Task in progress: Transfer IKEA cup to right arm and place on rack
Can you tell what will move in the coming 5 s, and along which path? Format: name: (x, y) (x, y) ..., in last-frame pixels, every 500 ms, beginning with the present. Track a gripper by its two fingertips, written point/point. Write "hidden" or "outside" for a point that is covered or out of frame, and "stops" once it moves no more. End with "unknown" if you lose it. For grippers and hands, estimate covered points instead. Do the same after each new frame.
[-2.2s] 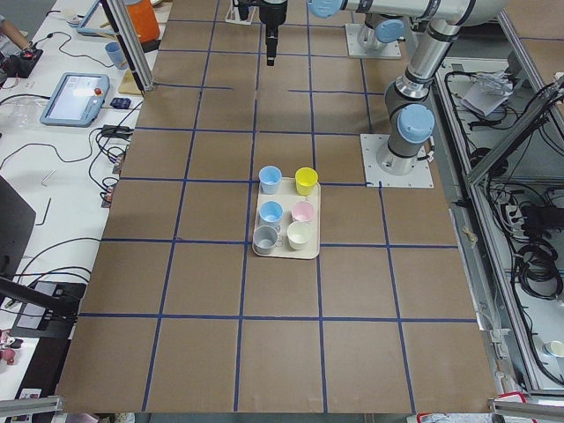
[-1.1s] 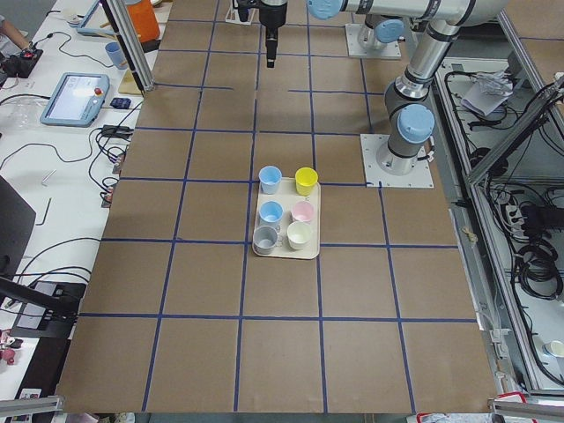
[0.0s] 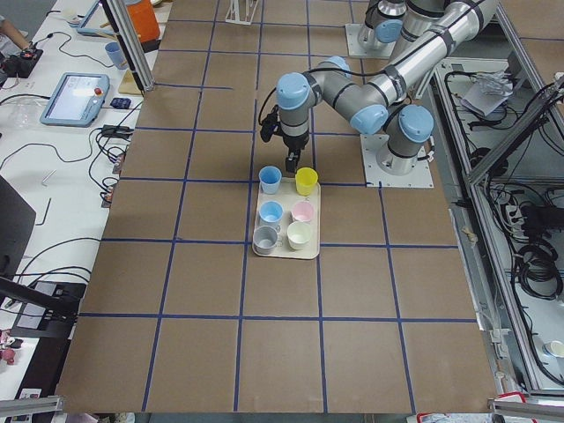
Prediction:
yellow plastic cup: (306, 181) (306, 181) (306, 181) (306, 181) (306, 181) (306, 181) (298, 145) (287, 94) (276, 43) hidden hidden
robot's left gripper: (295, 173)/(301, 151) (297, 188)/(306, 168) (298, 192)/(307, 172) (298, 194)/(307, 174) (299, 197)/(308, 177) (300, 197)/(306, 185) (300, 188)/(301, 188) (291, 145)/(291, 144) (272, 72)/(273, 71) (266, 5)/(266, 4) outside

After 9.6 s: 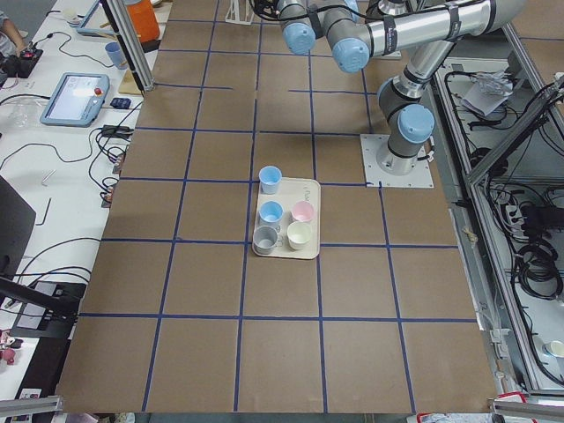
robot's left gripper: outside outside outside outside outside (267, 25)/outside (248, 59)/(251, 37) (252, 68)/(257, 52) (261, 67)/(263, 48) (259, 72)/(259, 52) (263, 71)/(262, 51)

